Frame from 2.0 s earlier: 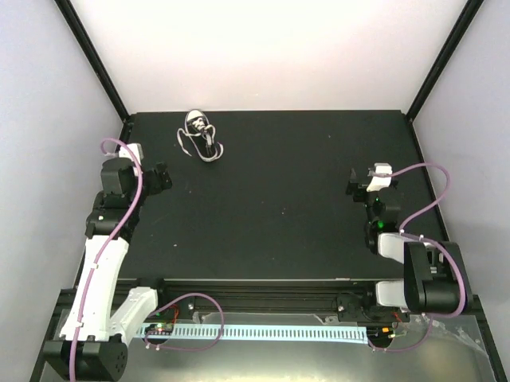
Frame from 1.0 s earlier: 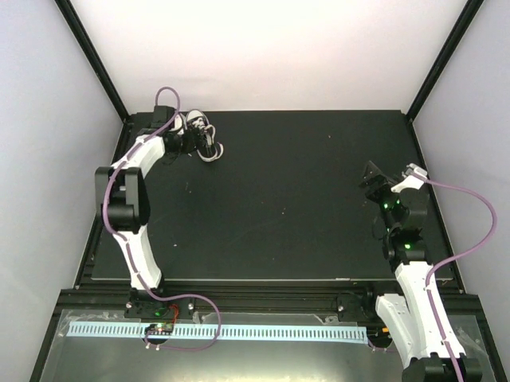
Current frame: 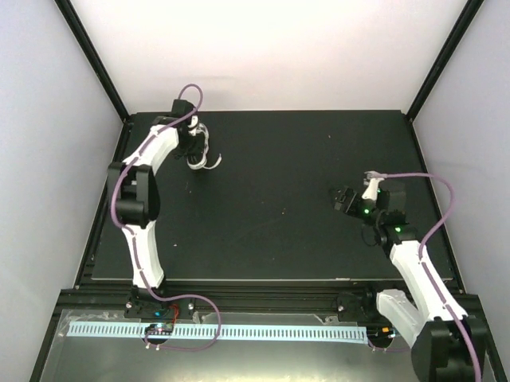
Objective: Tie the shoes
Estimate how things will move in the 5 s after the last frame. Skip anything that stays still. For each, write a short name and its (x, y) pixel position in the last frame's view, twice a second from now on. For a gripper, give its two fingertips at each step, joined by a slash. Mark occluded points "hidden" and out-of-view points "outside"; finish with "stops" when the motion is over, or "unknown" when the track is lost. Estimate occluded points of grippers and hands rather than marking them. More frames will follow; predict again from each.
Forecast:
black and white sneaker: (194, 143) (237, 158) (254, 171) (258, 183) (245, 172) (211, 160) (243, 218) (254, 226) stops
white shoelace: (200, 146) (242, 154) (260, 166) (265, 180) (256, 168) (230, 153) (256, 203) (263, 218) (257, 218) stops
left gripper: (189, 153)/(198, 152) (229, 159)/(230, 164) (244, 169)/(241, 177) (245, 181)/(241, 189) (235, 172)/(232, 179) (210, 165)/(207, 171) (243, 220)/(240, 226) (248, 215)/(245, 224) (194, 171)/(196, 183) (176, 167)/(179, 180) (173, 166)/(176, 179)
right gripper: (331, 204)/(331, 188) (296, 211)/(296, 200) (279, 211)/(280, 202) (272, 206)/(275, 198) (268, 186)/(270, 182) (260, 165)/(261, 161) (273, 196)/(275, 192) (289, 208)/(289, 201) (257, 204)/(256, 189) (206, 207)/(200, 193) (206, 206)/(201, 193)

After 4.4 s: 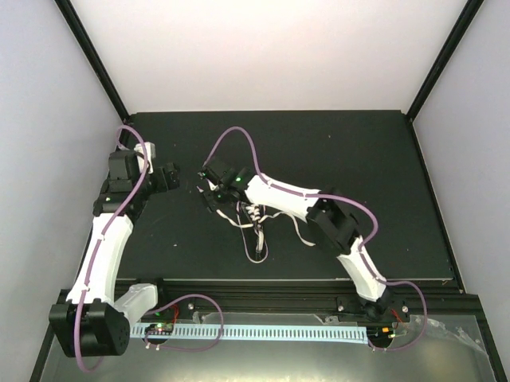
white shoelace: (257, 218) (257, 218) (257, 218) (258, 216) (263, 212) (265, 212) (266, 213) (266, 213) (267, 213) (265, 214) (263, 215)
left gripper: (177, 167)/(179, 180) (174, 166)/(176, 179) (171, 166)/(173, 179) (194, 172)/(193, 185) (240, 185)/(236, 198) (257, 191)/(255, 203) (262, 190)/(262, 201) (265, 188)/(264, 199) (268, 189)/(266, 196) (260, 195)/(259, 199) (248, 200)/(247, 203)
right gripper: (206, 208)/(200, 193) (206, 206)/(201, 193) (206, 204)/(201, 194) (218, 194)/(215, 188) (245, 178)/(245, 174) (254, 180)/(255, 176) (258, 182)/(259, 179) (261, 184)/(261, 180) (265, 186)/(266, 179) (286, 219)/(285, 207) (298, 240)/(296, 226)

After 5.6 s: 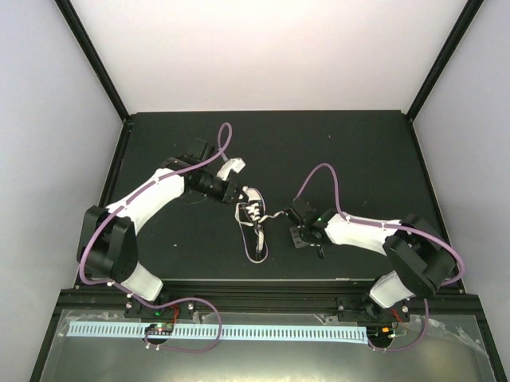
white shoelace: (262, 215) (262, 206) (261, 205) (260, 205) (260, 205) (260, 206) (258, 204) (257, 210) stops
left gripper: (248, 197)/(246, 200) (259, 193)/(257, 196) (266, 195)/(264, 198) (269, 193)/(267, 197) (271, 194)/(269, 198) (272, 196)/(270, 199) (267, 201)/(265, 205) stops
right gripper: (296, 238)/(293, 232) (292, 202)/(292, 197) (280, 197)/(281, 193) (273, 197)/(274, 193) (268, 198)/(269, 194) (268, 195)/(269, 191) (269, 180)/(269, 176) (270, 177)/(267, 170) (274, 201)/(272, 196) (268, 209)/(268, 203) (262, 213)/(263, 204)

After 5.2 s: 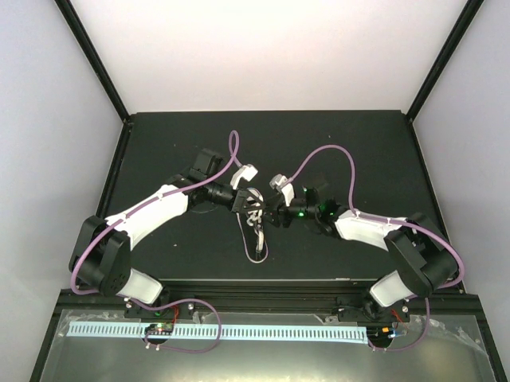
left gripper: (264, 204)/(263, 207) (261, 202)/(260, 205) (256, 202)/(255, 205) (257, 203)/(257, 206) (258, 203)/(257, 206) (257, 202)/(256, 206) (257, 203)/(256, 207) (257, 205)/(257, 209) (256, 207)/(255, 210) stops
right gripper: (261, 214)/(261, 205) (267, 205)/(268, 202) (277, 199)/(277, 195) (269, 210)/(270, 205) (259, 218)/(260, 212) (249, 220)/(250, 214) (256, 220)/(258, 214) (264, 212)/(266, 206) (260, 206)/(260, 201) (251, 207)/(250, 199) (247, 218)/(244, 206)

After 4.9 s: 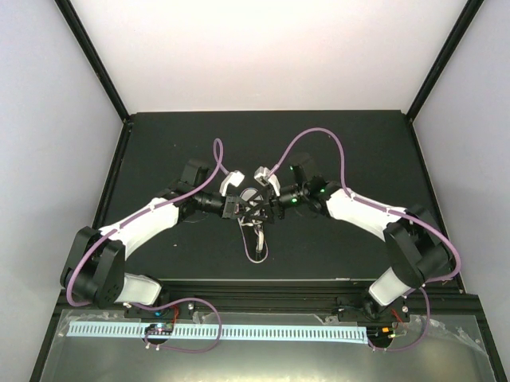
left gripper: (253, 208)/(253, 211) (253, 207)/(253, 210) (254, 207)/(253, 210) (256, 206)/(255, 210) (256, 203)/(254, 209) (249, 203)/(247, 212) (245, 210)/(244, 217) (250, 216)/(251, 220) (251, 216)/(252, 221) (247, 216)/(249, 221) (242, 217)/(244, 221)
right gripper: (247, 217)/(245, 205) (245, 220)/(244, 210) (244, 220)/(244, 213) (245, 222)/(244, 216) (247, 219)/(247, 215) (248, 216)/(247, 213) (248, 216)/(247, 212) (249, 215)/(248, 211) (248, 215)/(247, 211) (249, 216)/(249, 213) (254, 222)/(254, 218)

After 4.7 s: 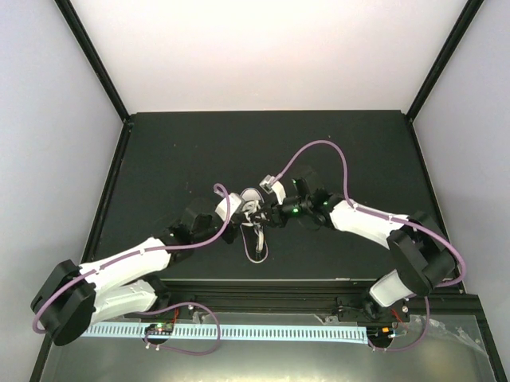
white shoelace: (252, 215) (252, 217) (253, 220) (253, 221) (253, 221) (252, 221) (257, 214) (262, 216) (266, 218) (270, 220) (270, 220)
left gripper: (245, 217)/(246, 221) (241, 217)/(242, 221) (237, 217)/(239, 221) (236, 217)/(237, 221) (235, 217)/(237, 221) (234, 217)/(235, 221) (201, 207)/(202, 211) (212, 208)/(212, 214) (225, 209)/(225, 218) (238, 210)/(237, 221) (252, 207)/(251, 218)
right gripper: (250, 218)/(250, 214) (256, 225)/(256, 221) (263, 233)/(263, 229) (273, 239)/(274, 235) (269, 238)/(269, 233) (267, 238)/(267, 233) (313, 217)/(314, 213) (319, 218)/(320, 212) (323, 219)/(325, 213) (328, 220)/(329, 214) (328, 220)/(329, 214)

